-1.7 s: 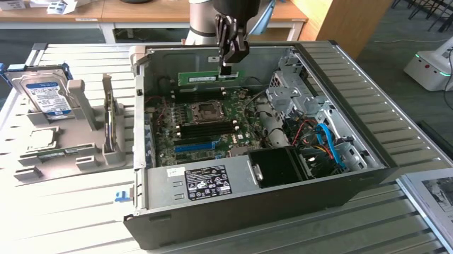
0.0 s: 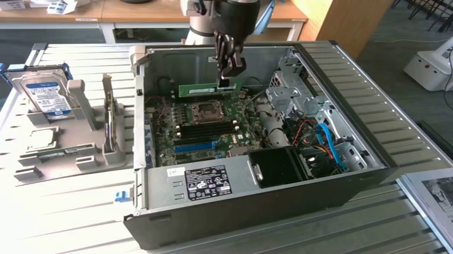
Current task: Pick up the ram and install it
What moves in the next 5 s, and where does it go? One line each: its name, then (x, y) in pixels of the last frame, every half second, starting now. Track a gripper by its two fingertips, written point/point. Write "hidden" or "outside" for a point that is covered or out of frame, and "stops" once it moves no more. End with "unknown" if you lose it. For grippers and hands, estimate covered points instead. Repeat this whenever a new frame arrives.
green RAM stick: (208, 90) (208, 92) (208, 95) (208, 98) (207, 101) (207, 103) (207, 106) (207, 108) (207, 111) (207, 113) (207, 115)
black robot gripper: (224, 87)/(223, 84) (223, 90)/(223, 87) (223, 93)/(222, 90) (223, 96)/(222, 93) (222, 99)/(221, 96) (222, 102)/(221, 99) (221, 104)/(221, 102) (221, 107)/(220, 104) (221, 109)/(220, 106) (220, 111)/(220, 108) (220, 113)/(219, 110)

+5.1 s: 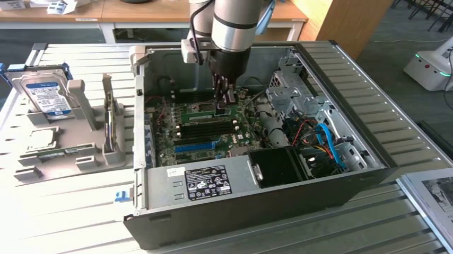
green RAM stick: (207, 116) (207, 117) (207, 118) (208, 119) (208, 120) (208, 121) (208, 122) stops
black robot gripper: (220, 114)/(219, 111) (220, 115)/(219, 112) (221, 116)/(220, 113) (222, 117)/(221, 114) (222, 118)/(221, 115) (222, 119)/(221, 116) (222, 120)/(221, 117) stops

